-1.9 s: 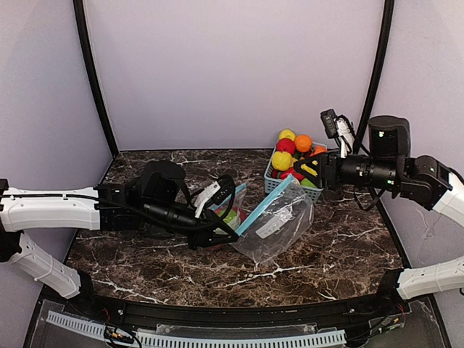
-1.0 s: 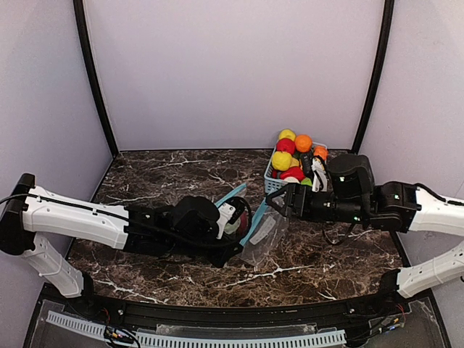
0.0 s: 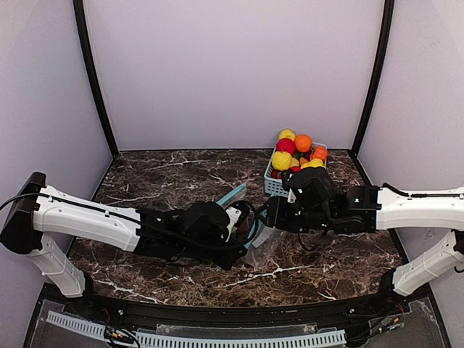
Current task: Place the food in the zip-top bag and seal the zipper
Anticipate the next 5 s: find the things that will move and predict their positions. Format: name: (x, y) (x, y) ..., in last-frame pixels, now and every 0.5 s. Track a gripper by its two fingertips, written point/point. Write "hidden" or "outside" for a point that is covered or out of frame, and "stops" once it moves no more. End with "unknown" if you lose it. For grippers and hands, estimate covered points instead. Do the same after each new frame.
empty clear zip-top bag: (263, 234) (265, 236) (266, 238) (267, 240) (265, 236) (268, 228) (266, 230) (274, 233) (275, 240) (275, 248) (275, 248)
left gripper: (247, 250)/(246, 252) (250, 252)/(249, 254) (252, 254)/(250, 256) (259, 257)/(258, 259) (264, 239)/(264, 242) (268, 224)/(268, 226) (268, 223)/(268, 226) (264, 223)/(264, 225) (264, 227)/(264, 230) (263, 232)/(263, 234) (255, 227)/(255, 229)
right gripper: (259, 209)/(257, 214) (263, 215)/(261, 220) (264, 220)/(262, 225) (265, 225)/(264, 229) (268, 224)/(268, 227) (267, 220)/(267, 223) (268, 220)/(268, 223) (267, 220)/(267, 223) (276, 222)/(275, 226) (285, 225)/(284, 231) (283, 232)/(285, 247)

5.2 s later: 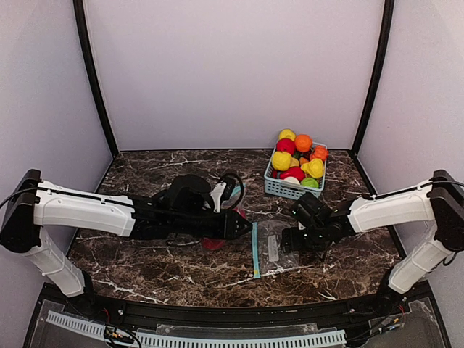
empty clear zip-top bag: (276, 248) (275, 233) (274, 215) (273, 201) stops
left gripper: (252, 225)/(252, 228) (249, 217)/(249, 219) (246, 206)/(246, 208) (244, 197)/(244, 199) (243, 193)/(243, 196) (244, 191)/(244, 194) (248, 196)/(248, 199) (251, 200)/(251, 203) (251, 201)/(251, 204) (246, 202)/(246, 204) (246, 203)/(246, 205)
right gripper: (282, 235)/(285, 253) (283, 222)/(285, 235) (283, 208)/(284, 215) (283, 196)/(283, 199) stops

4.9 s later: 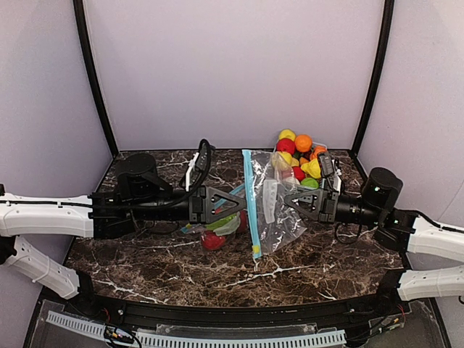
empty clear zip-top bag: (273, 202) (273, 203) (272, 205) (267, 207) (248, 216) (256, 232) stops
left gripper: (246, 202)/(246, 204) (247, 204)/(247, 208) (248, 203)/(249, 209) (251, 205)/(252, 209) (247, 219)/(247, 221) (253, 234)/(253, 236) (252, 234)/(252, 236) (251, 234)/(251, 236) (250, 234)/(250, 236) (247, 235)/(247, 237) (244, 236)/(244, 238)
right gripper: (284, 198)/(284, 201) (284, 198)/(284, 201) (283, 201)/(283, 204) (281, 205)/(281, 209) (283, 210)/(282, 215) (277, 224)/(275, 229) (266, 229)/(264, 234) (256, 235)/(254, 240) (248, 239)/(247, 244) (253, 236)/(252, 240) (257, 232)/(257, 235)

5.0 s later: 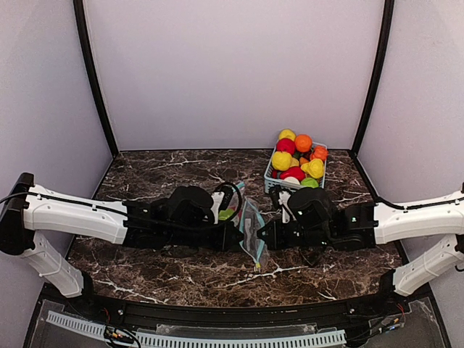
empty clear zip-top bag: (254, 233) (252, 229) (242, 236) stops
left gripper: (244, 236)/(244, 238) (231, 234)/(231, 236) (234, 237)/(234, 239) (235, 239)/(235, 241) (235, 237)/(235, 239) stops
right gripper: (257, 232)/(257, 235) (270, 233)/(270, 236) (267, 224)/(264, 229) (288, 193)/(287, 198) (301, 170)/(301, 177) (303, 156)/(305, 164) (308, 153)/(311, 161) (313, 151)/(317, 158) (314, 150)/(318, 157) (316, 147)/(321, 154) (318, 142)/(321, 148)

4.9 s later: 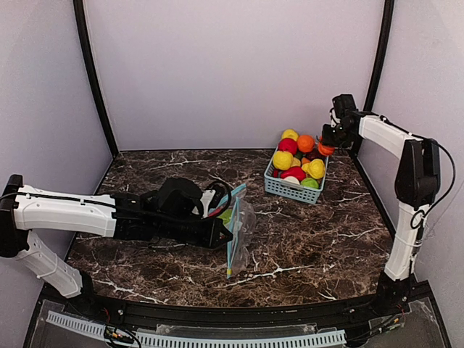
empty clear zip-top bag: (241, 236) (242, 234) (242, 233) (243, 230) (244, 224) (244, 223) (245, 223) (246, 229) (247, 235) (246, 240) (244, 243)
orange toy pumpkin: (326, 146) (311, 154) (299, 163) (297, 168) stops
zip-top bag with red and green toy food: (220, 220) (220, 220) (220, 220) (220, 220) (220, 220) (220, 220) (220, 220) (216, 218) (212, 214) (209, 212) (209, 212)
left gripper: (233, 236)/(233, 238) (234, 235)/(234, 237) (236, 233)/(236, 236) (236, 230)/(236, 233) (236, 223)/(236, 226) (237, 223)/(237, 225) (238, 223)/(238, 225) (237, 223)/(235, 228) (235, 222)/(231, 230) (235, 223)/(228, 235) (238, 224)/(232, 232)
right gripper: (321, 140)/(326, 146) (309, 146)/(308, 154) (299, 151)/(294, 160) (293, 162)/(286, 170) (280, 186)/(276, 192) (247, 230)/(244, 238) (241, 234)/(239, 239) (246, 239)/(245, 244) (252, 245)/(250, 249) (256, 250)/(254, 254) (254, 253)/(252, 257)

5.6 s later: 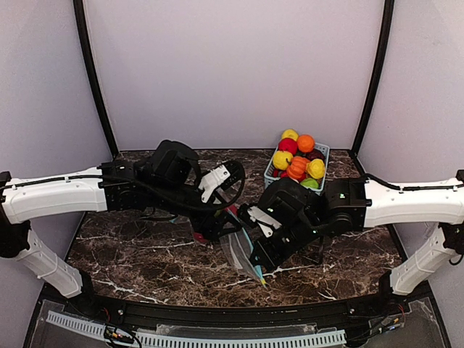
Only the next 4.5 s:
empty clear zip-top bag: (241, 247) (241, 248) (243, 247) (235, 252) (231, 253) (231, 250) (230, 250) (233, 253) (237, 257) (241, 262)
orange toy pumpkin: (297, 167) (297, 167) (297, 167) (297, 167) (297, 167) (297, 169) (297, 170) (283, 186) (266, 208) (249, 230)
left gripper: (241, 224)/(237, 230) (241, 222)/(239, 226) (237, 223)/(236, 226) (223, 233)/(221, 236) (216, 238)/(215, 240) (216, 236)/(215, 238) (216, 235)/(215, 237) (219, 238)/(218, 240) (223, 242)/(222, 244) (227, 245)/(225, 248)
right gripper: (252, 256)/(250, 260) (252, 255)/(251, 260) (254, 247)/(252, 252) (275, 205)/(273, 211) (296, 167)/(297, 176) (297, 157)/(293, 166) (296, 158)/(290, 165) (286, 174)/(280, 183) (274, 195)/(267, 207) (260, 216)/(253, 231)

